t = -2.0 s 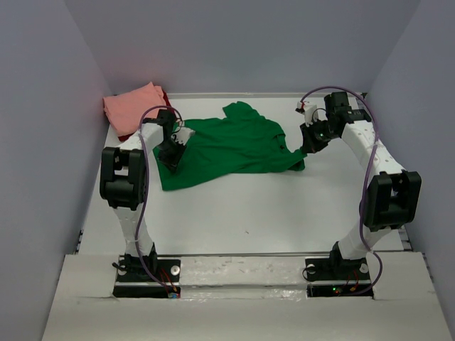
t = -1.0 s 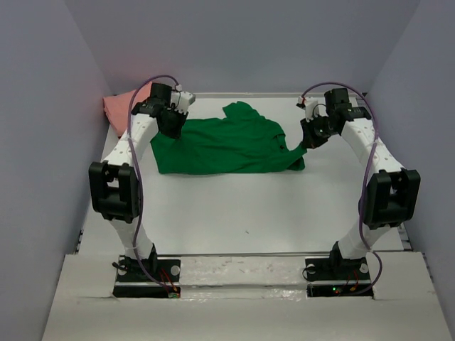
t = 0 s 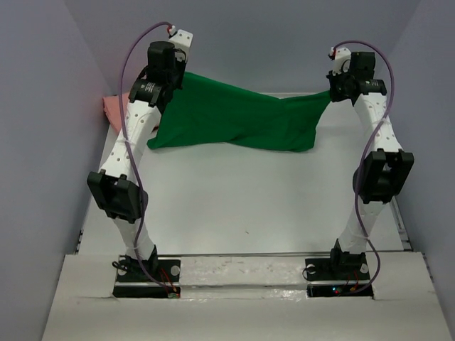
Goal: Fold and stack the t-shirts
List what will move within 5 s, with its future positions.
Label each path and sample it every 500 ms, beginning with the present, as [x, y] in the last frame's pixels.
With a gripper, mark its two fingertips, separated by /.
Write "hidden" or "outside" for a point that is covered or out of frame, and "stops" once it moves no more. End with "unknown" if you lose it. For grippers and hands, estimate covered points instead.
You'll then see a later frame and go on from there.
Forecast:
green t-shirt: [232, 118] [233, 103] [235, 102] [239, 137] [238, 159] [240, 143] [246, 106] [255, 102] [247, 139] [245, 146] [243, 107]
robot's left gripper: [173, 73]/[173, 73] [174, 54]/[174, 54] [164, 47]/[164, 47] [149, 96]/[149, 96] [171, 132]/[171, 132] [193, 85]/[193, 85] [181, 56]/[181, 56] [158, 66]/[158, 66] [155, 83]/[155, 83] [167, 90]/[167, 90] [171, 54]/[171, 54]
robot's right gripper: [332, 94]/[332, 94] [336, 66]/[336, 66] [351, 56]/[351, 56] [337, 111]/[337, 111] [325, 141]/[325, 141] [320, 108]/[320, 108] [339, 67]/[339, 67] [364, 34]/[364, 34] [350, 96]/[350, 96] [339, 97]/[339, 97] [335, 59]/[335, 59]

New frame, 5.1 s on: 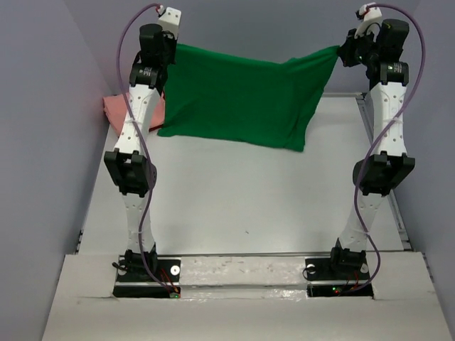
green t-shirt: [243, 99] [236, 67] [254, 115] [239, 126] [254, 100] [255, 75] [263, 144] [260, 151] [259, 157] stops
robot's left gripper: [166, 45]/[166, 45] [133, 21]/[133, 21] [134, 71]/[134, 71] [151, 37]/[151, 37] [175, 47]/[175, 47] [151, 24]/[151, 24] [172, 142]/[192, 157] [185, 114]/[203, 131] [199, 151]/[213, 160] [210, 142]/[223, 151] [219, 149]/[231, 158]
robot's right gripper: [338, 50]/[338, 50] [358, 34]/[358, 34] [371, 51]/[371, 51] [348, 52]/[348, 52] [349, 40]/[349, 40] [369, 30]/[369, 30] [330, 135]/[355, 126] [322, 136]/[345, 131] [315, 157]/[334, 154] [310, 146]/[326, 143] [289, 147]/[302, 139]

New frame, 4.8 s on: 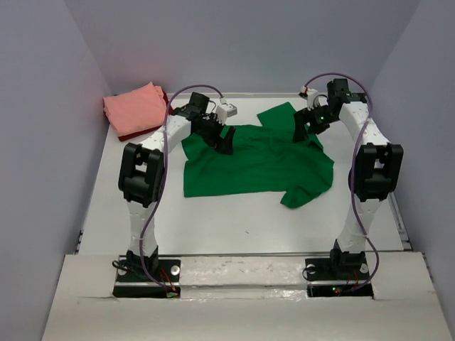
green t-shirt: [259, 157] [259, 157] [259, 157] [259, 157] [259, 157] [259, 157] [258, 153] [256, 150] stops
robot's left gripper: [220, 143]/[232, 153] [213, 147]/[227, 156] [210, 131]/[226, 141] [208, 140]/[224, 149] [206, 133]/[222, 142] [206, 133]/[222, 142] [202, 124]/[219, 132] [192, 117]/[209, 125] [187, 112]/[205, 121] [184, 79]/[207, 89] [191, 135]/[210, 147]
robot's right gripper: [294, 141]/[308, 133] [291, 149]/[304, 140] [290, 139]/[304, 129] [291, 147]/[304, 138] [289, 143]/[302, 135] [288, 141]/[303, 132] [286, 130]/[301, 123] [285, 127]/[300, 119] [284, 123]/[300, 115] [294, 98]/[313, 88] [302, 143]/[319, 133]

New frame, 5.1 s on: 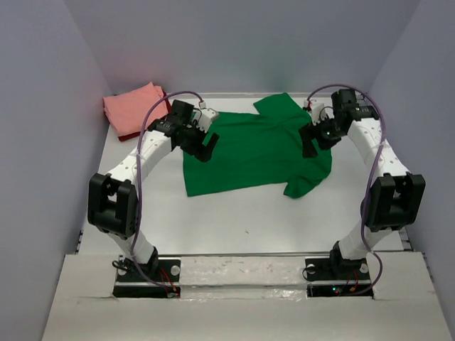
robot's left gripper: [193, 146]/[211, 158] [200, 168]/[214, 181] [187, 181]/[202, 195] [185, 187]/[197, 200] [186, 195]/[197, 207] [189, 190]/[199, 204] [192, 190]/[198, 199] [194, 196]/[194, 196] stops
robot's right gripper: [304, 155]/[319, 146] [312, 175]/[321, 168] [310, 180]/[319, 173] [309, 179]/[318, 172] [308, 179]/[318, 172] [308, 179]/[317, 172] [307, 180]/[317, 173] [307, 179]/[317, 172] [306, 183]/[316, 175] [302, 175]/[311, 167] [299, 176]/[306, 169]

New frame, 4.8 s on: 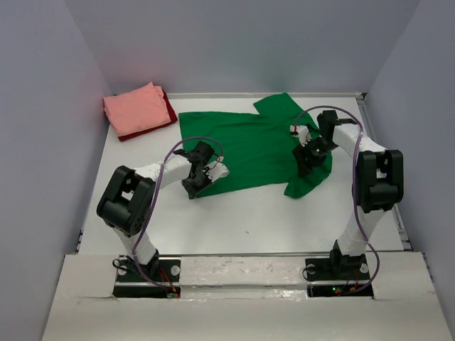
green t-shirt: [256, 147] [256, 147] [256, 147] [256, 147] [256, 147] [256, 145] [255, 140] stops
robot's left gripper: [194, 196]/[194, 196] [194, 196]/[194, 196] [195, 196]/[195, 196] [195, 196]/[195, 196] [197, 194]/[197, 194] [199, 175]/[199, 175] [187, 162]/[187, 162] [184, 158]/[184, 158] [186, 158]/[186, 158] stops
robot's right gripper: [299, 176]/[307, 168] [299, 176]/[306, 169] [299, 179]/[305, 173] [302, 177]/[302, 177] [304, 174]/[304, 174] [317, 152]/[317, 152] [330, 143]/[330, 143] [334, 136]/[334, 136] [332, 124]/[332, 124] [326, 125]/[326, 125] [322, 125]/[322, 125]

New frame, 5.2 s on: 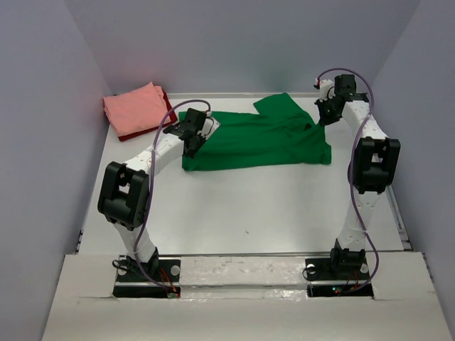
green t-shirt: [255, 136] [254, 135] [253, 134] [252, 134] [253, 134] [254, 133] [253, 139] [253, 145] [253, 147] [253, 145] [253, 143]
robot's left gripper: [186, 151]/[186, 151] [182, 144]/[182, 144] [177, 143]/[177, 143] [174, 145]/[174, 145] [176, 147]/[176, 147] [182, 142]/[182, 142] [183, 168]/[183, 168] [183, 185]/[183, 185] [183, 183]/[183, 183] [181, 174]/[181, 174] [180, 168]/[180, 168]
robot's right gripper: [322, 123]/[322, 123] [325, 125]/[325, 125] [328, 122]/[328, 122] [326, 128]/[326, 128] [326, 129]/[326, 129] [331, 128]/[331, 128] [330, 156]/[330, 156] [326, 179]/[326, 179] [325, 179]/[325, 179] [325, 163]/[325, 163] [327, 154]/[327, 154]

